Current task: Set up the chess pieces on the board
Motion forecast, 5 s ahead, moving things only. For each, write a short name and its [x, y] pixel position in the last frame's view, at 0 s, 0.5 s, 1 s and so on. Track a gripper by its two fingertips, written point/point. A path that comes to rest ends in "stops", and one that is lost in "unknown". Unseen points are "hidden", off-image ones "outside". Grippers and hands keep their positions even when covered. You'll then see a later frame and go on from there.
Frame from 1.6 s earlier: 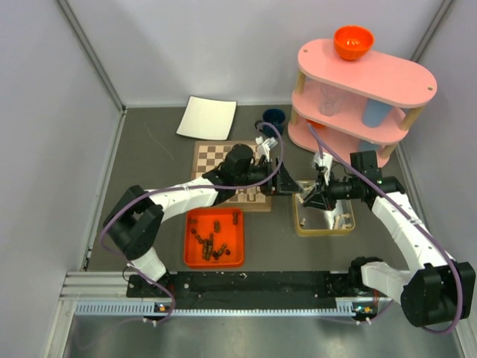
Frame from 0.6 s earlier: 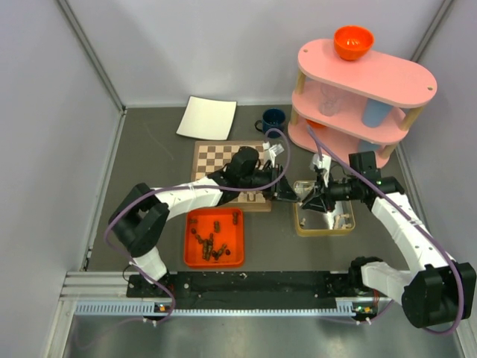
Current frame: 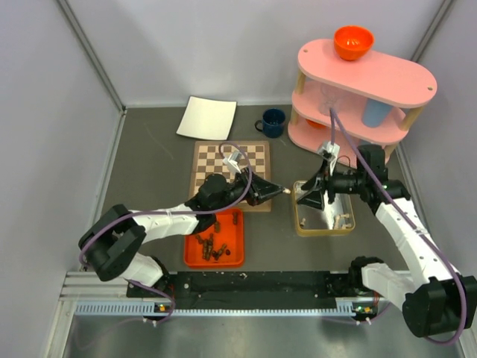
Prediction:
light wooden chess piece: [285, 191] [286, 187] [287, 183] hidden hidden hidden hidden [240, 207] [239, 213] [238, 205] [235, 195]
robot's left gripper: [283, 189]/[284, 187] [287, 180]/[286, 178] [286, 179]/[286, 177] [240, 179]/[246, 174] [160, 174]/[188, 180] [145, 183]/[176, 192] [177, 187]/[201, 209] [223, 196]/[231, 225] [245, 205]/[248, 219] [244, 206]/[245, 209] [241, 193]/[243, 196]
robot's right gripper: [296, 200]/[302, 187] [286, 183]/[288, 179] [287, 180]/[287, 180] [282, 177]/[283, 176] [247, 178]/[247, 177] [223, 183]/[223, 182] [227, 185]/[227, 183] [246, 207]/[245, 206] [245, 211]/[244, 210] [246, 213]/[243, 202] [241, 191]/[241, 183]

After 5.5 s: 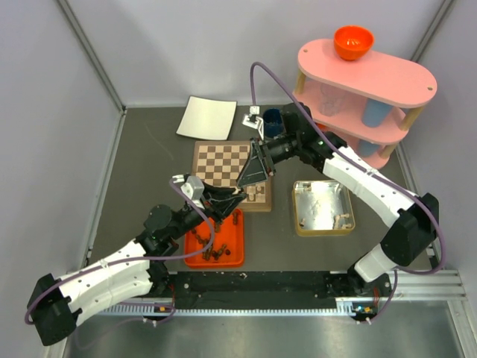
light wooden chess piece: [238, 191] [238, 191] [229, 170] hidden hidden [216, 195] stops
robot's left gripper: [244, 190]/[246, 193] [243, 189]/[246, 192] [201, 172]/[223, 195] [159, 173]/[188, 182] [142, 178]/[174, 183] stops
robot's right gripper: [236, 185]/[236, 182] [235, 185]/[235, 184] [229, 165]/[229, 164] [209, 175]/[209, 174] [207, 184]/[207, 183] [213, 193]/[214, 192] stops

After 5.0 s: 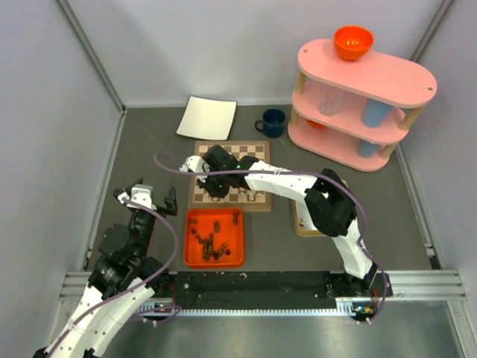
robot's left gripper: [143, 179]/[174, 184] [143, 179]/[174, 184] [143, 179]/[174, 184] [143, 179]/[174, 184] [145, 178]/[176, 184] [154, 175]/[183, 183] [189, 178]/[214, 189] [187, 181]/[212, 194] stops
robot's right gripper: [212, 194]/[212, 193] [212, 195]/[212, 193] [211, 195]/[212, 193] [211, 196]/[213, 192] [212, 194]/[215, 186] [227, 174]/[236, 148] [289, 184]/[299, 162] [312, 193]/[327, 179] [331, 211]/[337, 200] [346, 225]/[347, 217] [338, 217]/[339, 216]

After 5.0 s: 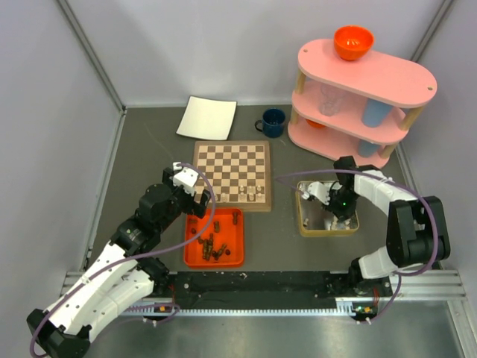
light wooden pawn: hidden [327, 205] [327, 206] [327, 204] [328, 201] [329, 198] [329, 198] hidden [287, 169] hidden hidden
tall light wooden chess piece: [334, 222] [317, 220] [314, 219] [320, 218] [324, 217] [326, 216] [326, 216] [326, 216] [326, 216] [326, 216] hidden
robot's left gripper: [186, 181]/[210, 195] [203, 186]/[223, 203] [213, 190]/[231, 207] [212, 191]/[230, 208] [210, 191]/[228, 208] [209, 190]/[227, 207] [208, 190]/[227, 207] [196, 183]/[218, 197] [175, 177]/[201, 186] [164, 176]/[191, 184] [163, 176]/[190, 183]
robot's right gripper: [341, 219]/[341, 218] [326, 205]/[326, 204] [322, 199]/[327, 195] [324, 195]/[329, 191] [330, 199]/[334, 196] [329, 199]/[332, 197] [328, 198]/[329, 197] [330, 191]/[331, 191] [295, 168]/[295, 167] [236, 169]/[237, 168] [229, 179]/[229, 179]

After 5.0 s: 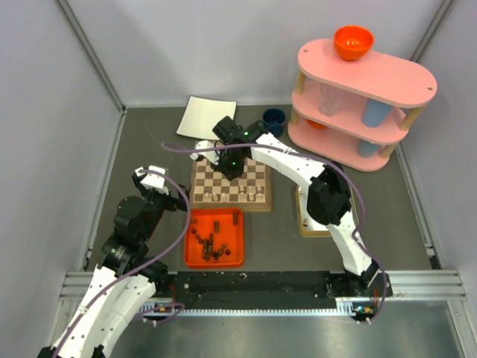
robot's right gripper: [229, 178]/[229, 178] [231, 184]/[231, 184] [232, 188]/[232, 188] [232, 188]/[232, 187] [233, 188]/[233, 188] [233, 188]/[233, 188] [233, 189]/[234, 187] [234, 192]/[235, 187] [233, 193]/[233, 184] [231, 185]/[232, 170] [234, 175]/[237, 158]

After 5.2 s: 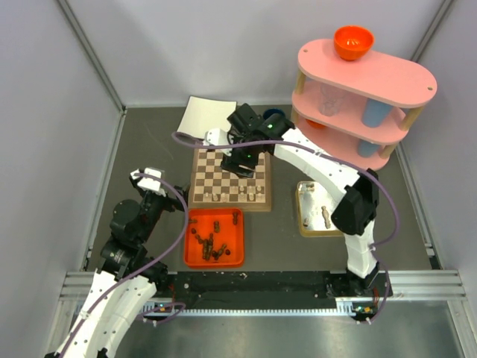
tall light wooden chess piece: [326, 216] [326, 216] [326, 216] [326, 216] [326, 216] [326, 216] [326, 216] [326, 218] [329, 219] [325, 208] [319, 191]
robot's left gripper: [162, 175]/[189, 182] [163, 175]/[190, 183] [167, 176]/[194, 184] [171, 177]/[197, 186] [173, 177]/[199, 187] [174, 177]/[200, 187] [176, 178]/[201, 188] [177, 178]/[202, 189] [177, 178]/[202, 189] [192, 180]/[213, 193] [258, 191]/[266, 195]
robot's right gripper: [240, 175]/[242, 158] [270, 171]/[276, 153] [315, 159]/[335, 146] [325, 184]/[340, 176] [320, 201]/[333, 192] [320, 199]/[335, 190] [322, 202]/[334, 194] [324, 212]/[332, 206] [324, 219]/[329, 215] [328, 214]/[329, 213] [321, 200]/[322, 198]

